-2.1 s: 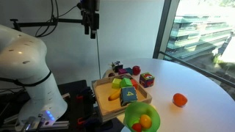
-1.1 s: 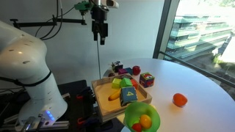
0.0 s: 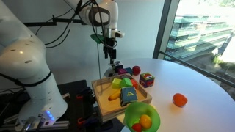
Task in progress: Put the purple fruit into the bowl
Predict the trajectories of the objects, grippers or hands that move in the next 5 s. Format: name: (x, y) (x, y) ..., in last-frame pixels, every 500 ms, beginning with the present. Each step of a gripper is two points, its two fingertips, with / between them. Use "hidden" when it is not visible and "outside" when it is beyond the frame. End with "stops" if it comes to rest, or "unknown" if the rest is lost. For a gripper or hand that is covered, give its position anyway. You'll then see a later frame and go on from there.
gripper: (111, 64)/(106, 59) (111, 65)/(106, 60) (111, 67)/(107, 62) (113, 70)/(107, 66) (116, 72)/(108, 68) (117, 72)/(108, 70) (117, 73)/(108, 71) (117, 74)/(107, 71) stops

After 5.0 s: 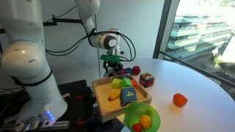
dark purple plum: (112, 76) (112, 76) (112, 76) (112, 75) (113, 72) (114, 68) (116, 65) (118, 67) (122, 69) (125, 74) (129, 82)
gripper: (117, 75)/(107, 73) (117, 76)/(108, 73) (115, 76)/(109, 75) (116, 76)/(110, 75) (117, 72)/(111, 71) (118, 68)/(112, 67) (119, 66)/(114, 64) (121, 67)/(117, 65) (125, 70)/(122, 67) (128, 76)/(127, 72) (130, 85)/(131, 80)

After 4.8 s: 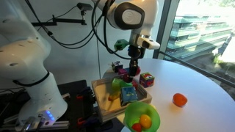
dark purple plum: (127, 78) (131, 88) (135, 98) (137, 105) (136, 107) (134, 107) (134, 117) stops
gripper: (129, 81)/(129, 76) (133, 92)/(134, 85) (136, 103)/(139, 96) (138, 110)/(141, 102) (137, 113)/(140, 105) (136, 112)/(138, 104) (134, 111)/(137, 98) (131, 102)/(131, 92) (129, 89)/(125, 80) (122, 76)/(117, 69) (119, 65)/(113, 59)

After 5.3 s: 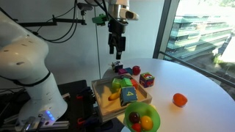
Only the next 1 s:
gripper: (117, 60)/(111, 55) (114, 55)/(108, 50) (112, 54)/(107, 49)

